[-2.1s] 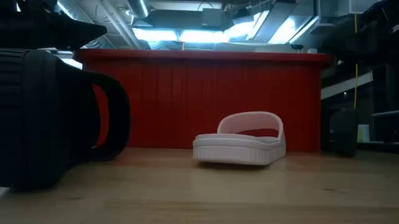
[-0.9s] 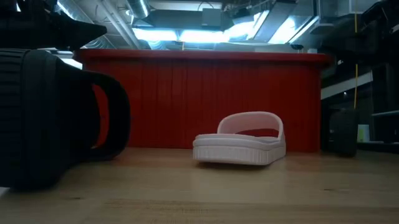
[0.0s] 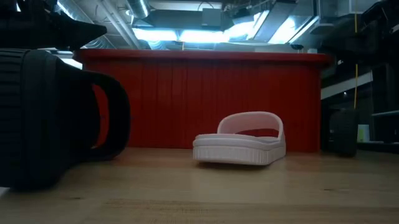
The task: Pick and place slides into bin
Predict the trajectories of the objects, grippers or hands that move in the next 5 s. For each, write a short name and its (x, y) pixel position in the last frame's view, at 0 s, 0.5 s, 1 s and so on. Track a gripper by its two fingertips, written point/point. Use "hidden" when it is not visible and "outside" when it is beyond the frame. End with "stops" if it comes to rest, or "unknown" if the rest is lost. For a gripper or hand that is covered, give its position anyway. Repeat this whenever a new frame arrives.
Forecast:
left gripper: (106, 28)/(106, 31) (106, 28)/(106, 31) (106, 28)/(106, 31) (106, 28)/(106, 31) (106, 28)/(106, 31) (106, 28)/(106, 31) (106, 27)/(106, 30) (106, 27)/(106, 30) (108, 24)/(108, 27) (110, 21)/(111, 24) (113, 17)/(113, 20)
right gripper: (320, 40)/(319, 44) (320, 40)/(319, 44) (320, 40)/(319, 44) (320, 40)/(319, 44) (320, 40)/(319, 44) (320, 40)/(319, 44) (324, 32)/(323, 36) (329, 16)/(328, 19) outside outside outside

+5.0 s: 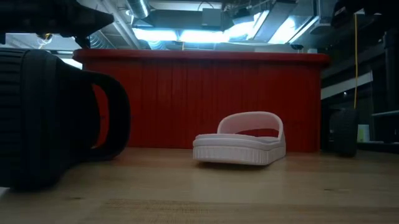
black slide sandal: (340, 133) (340, 133) (340, 133) (340, 133) (340, 133) (340, 133) (340, 133) (340, 133) (345, 133) (357, 134) (369, 135)
left gripper: (113, 17)/(113, 20) (113, 0)/(115, 1) outside outside outside outside outside outside outside outside outside
right gripper: outside (311, 4)/(309, 7) (322, 14)/(321, 17) (356, 22)/(353, 25) (357, 52)/(354, 55) (351, 77)/(348, 78) (341, 89)/(337, 88) (342, 100)/(338, 99) (349, 111)/(342, 109) (361, 113)/(350, 108) (374, 114)/(358, 108)

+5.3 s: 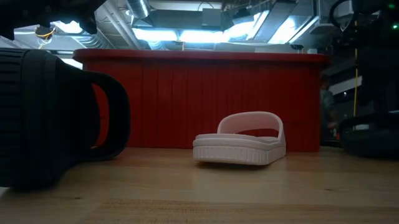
right gripper: (382, 115)/(363, 107) (387, 103)/(371, 103) (387, 101)/(372, 103) (389, 106)/(374, 107) (390, 117)/(376, 117) (390, 127)/(378, 126) (389, 129)/(378, 128) (386, 131)/(375, 129) (385, 133)/(374, 130) (389, 134)/(378, 131) (389, 133)/(379, 131)

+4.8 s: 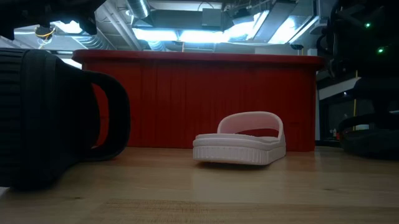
black slide sandal: (377, 136) (377, 136) (374, 132) (372, 128) (371, 121) (364, 102) (346, 69) (324, 30) (307, 16) (291, 11) (279, 18)
right gripper: (389, 134)/(378, 131) (388, 133)/(380, 131) (387, 129)/(380, 128) (387, 125)/(380, 124) (387, 118)/(380, 118) (381, 98)/(375, 98) (365, 62)/(358, 64) (345, 22)/(339, 24) (323, 6)/(318, 9) (302, 1)/(297, 4) (289, 9)/(284, 11)

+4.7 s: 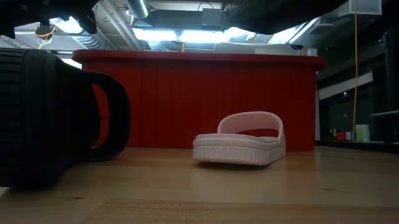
black slide sandal: (287, 11) (274, 22) (262, 33) (260, 43) (260, 60) hidden hidden hidden hidden hidden hidden
right gripper: (296, 1)/(291, 4) (284, 13)/(279, 16) (272, 26)/(267, 27) (267, 37)/(262, 39) (264, 56)/(259, 57) (262, 73)/(257, 74) (261, 87)/(256, 88) (259, 101)/(254, 102) (258, 114)/(253, 115) (258, 120)/(253, 121) (260, 121)/(252, 121)

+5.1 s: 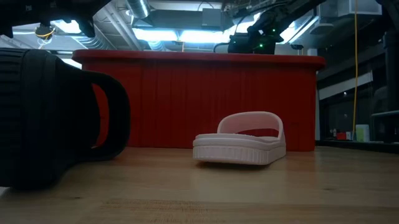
right gripper: (260, 121)/(251, 121) (264, 120)/(248, 122) (264, 120)/(247, 122) (264, 114)/(248, 116) (262, 90)/(248, 94) (259, 73)/(250, 76) (256, 54)/(251, 57) (254, 35)/(251, 37) outside (285, 7)/(284, 10) (288, 21)/(287, 24)

